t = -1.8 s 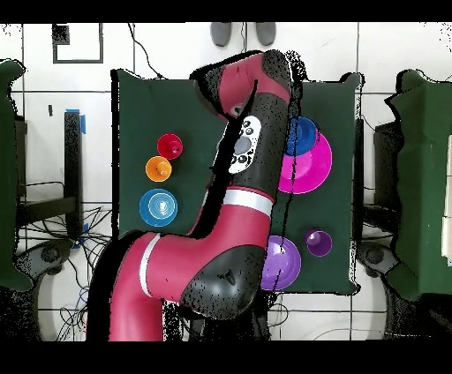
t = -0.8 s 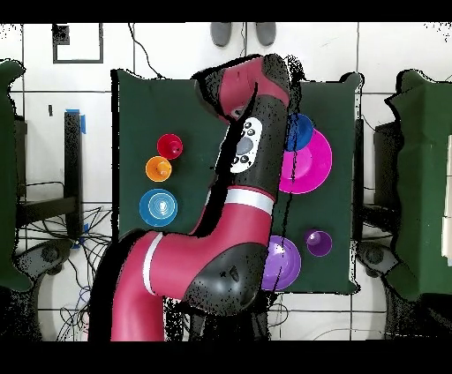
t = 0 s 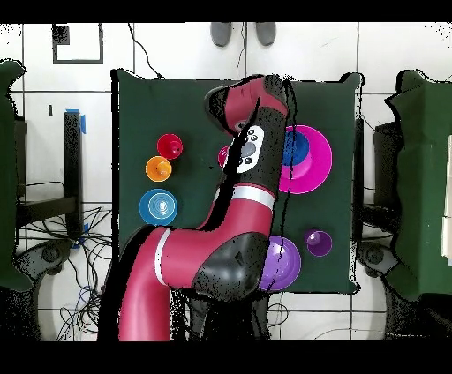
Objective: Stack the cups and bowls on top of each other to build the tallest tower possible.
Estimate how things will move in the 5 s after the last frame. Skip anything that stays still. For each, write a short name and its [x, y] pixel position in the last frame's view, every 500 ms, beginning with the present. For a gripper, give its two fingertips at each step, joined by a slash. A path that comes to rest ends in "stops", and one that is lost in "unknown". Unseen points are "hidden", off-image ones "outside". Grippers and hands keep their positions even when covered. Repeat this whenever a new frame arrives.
dark blue bowl: [290, 147] [290, 150] [292, 147] [302, 139] [306, 138] [307, 147] [307, 154] [305, 156] [302, 157] [299, 158] [296, 158]
robot gripper: [285, 152]/[276, 155] [285, 155]/[275, 158] [287, 152]/[278, 155] [296, 143]/[287, 147] [300, 143]/[291, 147] [301, 151]/[292, 155] [301, 158]/[292, 162] [299, 161]/[290, 164] [297, 161]/[288, 165] [294, 162]/[285, 166] [292, 163]/[283, 166]

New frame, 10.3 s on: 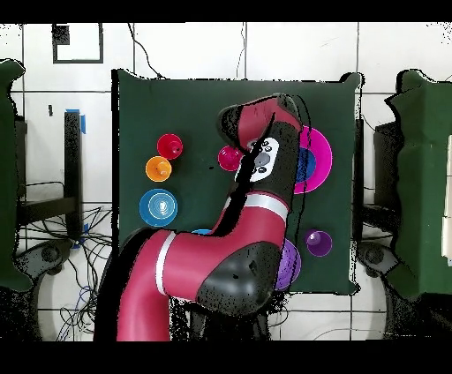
dark blue bowl: [299, 165] [302, 169] [303, 169] [302, 167] [297, 164] [288, 162] stops
robot gripper: [295, 169]/[286, 173] [297, 172]/[288, 176] [299, 172]/[290, 176] [298, 170]/[289, 174] [294, 168]/[285, 171] [287, 166]/[275, 171] [289, 165]/[270, 172] [290, 165]/[270, 172] [288, 163]/[268, 170] [285, 158]/[265, 165] [282, 148]/[262, 155]

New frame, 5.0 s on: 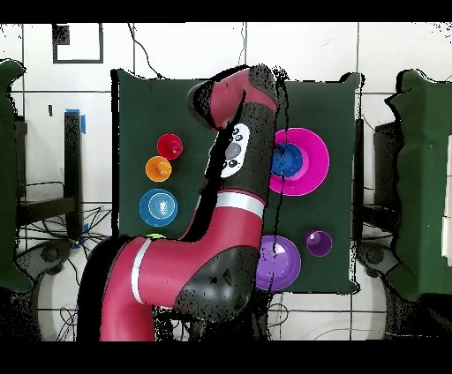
dark blue bowl: [285, 160] [285, 160] [285, 160] [285, 160] [285, 160] [285, 160] [285, 160] [288, 161] [292, 162] [298, 162] [299, 162]
large pink bowl: [295, 162] [295, 162] [295, 162] [295, 162] [295, 162] [295, 162] [295, 162] [297, 162] [302, 163] [306, 164] [307, 164]
robot gripper: [282, 148]/[262, 155] [280, 145]/[259, 152] [280, 146]/[260, 153] [282, 148]/[261, 155] [285, 152]/[265, 159] [287, 158]/[267, 165] [285, 163]/[266, 170] [289, 165]/[270, 172] [298, 165]/[278, 172] [304, 166]/[285, 173] [305, 166]/[286, 173]

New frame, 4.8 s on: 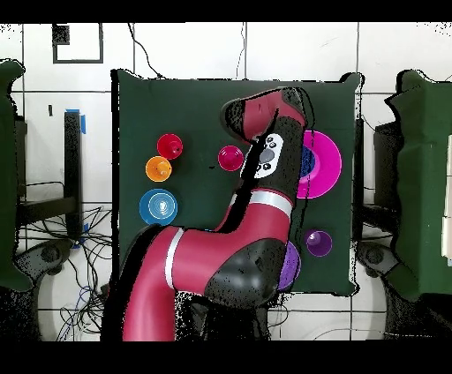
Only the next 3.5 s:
robot gripper: [305, 166]/[286, 173] [305, 166]/[286, 173] [303, 165]/[284, 172] [299, 164]/[280, 171] [295, 162]/[275, 169] [300, 159]/[281, 166] [306, 159]/[287, 166] [307, 159]/[288, 166]

